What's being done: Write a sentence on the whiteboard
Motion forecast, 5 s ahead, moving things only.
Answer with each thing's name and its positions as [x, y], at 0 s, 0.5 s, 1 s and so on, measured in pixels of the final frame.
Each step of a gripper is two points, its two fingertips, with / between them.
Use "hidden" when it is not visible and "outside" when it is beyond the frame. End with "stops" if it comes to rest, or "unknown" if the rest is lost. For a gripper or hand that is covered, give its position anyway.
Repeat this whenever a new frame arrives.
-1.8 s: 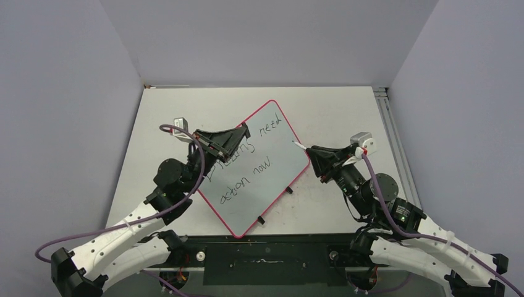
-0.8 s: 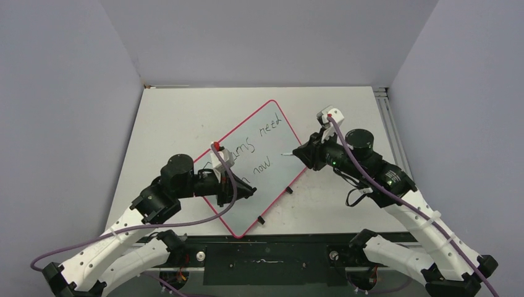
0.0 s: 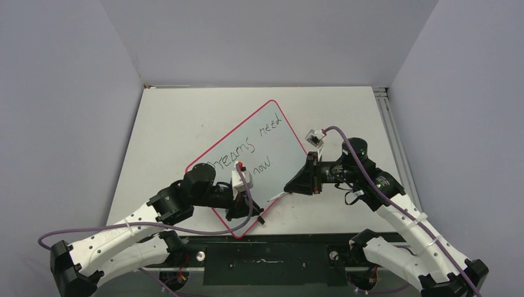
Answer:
white marker pen: [283, 193] [280, 198] [278, 199] [278, 199] [277, 201] [275, 202] [273, 205] [271, 201] [268, 187] [267, 173] [267, 172]
black marker cap: [260, 211] [260, 211] [260, 211] [260, 210] [260, 210] [259, 211] [256, 214] [254, 208] [250, 191] [247, 175] [246, 174]
robot's left gripper: [260, 209]/[260, 211] [260, 209]/[260, 211] [260, 209]/[260, 211] [260, 208]/[260, 210] [260, 208]/[261, 210] [260, 209]/[260, 210] [257, 213]/[257, 215] [256, 195]/[260, 215] [235, 172]/[247, 186] [240, 167]/[250, 173] [240, 167]/[244, 171]
robot's right gripper: [285, 189]/[285, 186] [282, 193]/[282, 191] [280, 195]/[281, 193] [280, 195]/[281, 193] [278, 197]/[278, 195] [271, 200]/[272, 198] [268, 204]/[268, 203] [267, 204]/[268, 202] [266, 182]/[266, 180] [266, 170]/[266, 168] [265, 169]/[265, 167]

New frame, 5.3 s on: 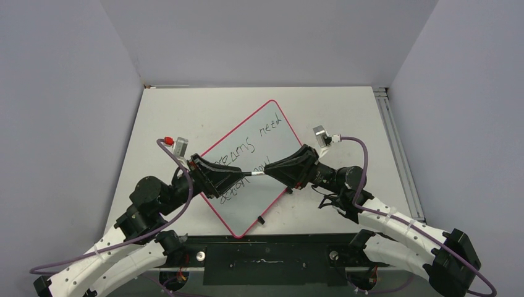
white marker pen: [267, 172] [267, 172] [267, 169] [265, 166] [266, 162] [269, 158] [285, 152] [322, 166] [321, 190] [318, 195] [318, 195]
black marker cap: [246, 174] [247, 173] [247, 170] [245, 167] [247, 165] [250, 161] [270, 154] [315, 171] [315, 201] [314, 208] [314, 208]
robot's left gripper: [241, 168]/[244, 171] [244, 169]/[244, 170] [244, 166]/[245, 167] [243, 163]/[243, 164] [245, 162]/[245, 164] [247, 161]/[248, 163] [233, 146]/[249, 156] [185, 124]/[207, 124] [145, 149]/[172, 138] [137, 154]/[164, 141] [137, 154]/[165, 145]
robot's right gripper: [266, 169]/[265, 167] [266, 169]/[266, 166] [266, 166]/[265, 163] [264, 163]/[263, 160] [265, 158]/[264, 155] [265, 153]/[265, 150] [289, 138]/[292, 137] [325, 160]/[328, 160] [320, 182]/[325, 184] [325, 169]/[346, 174] [351, 140]/[377, 147]

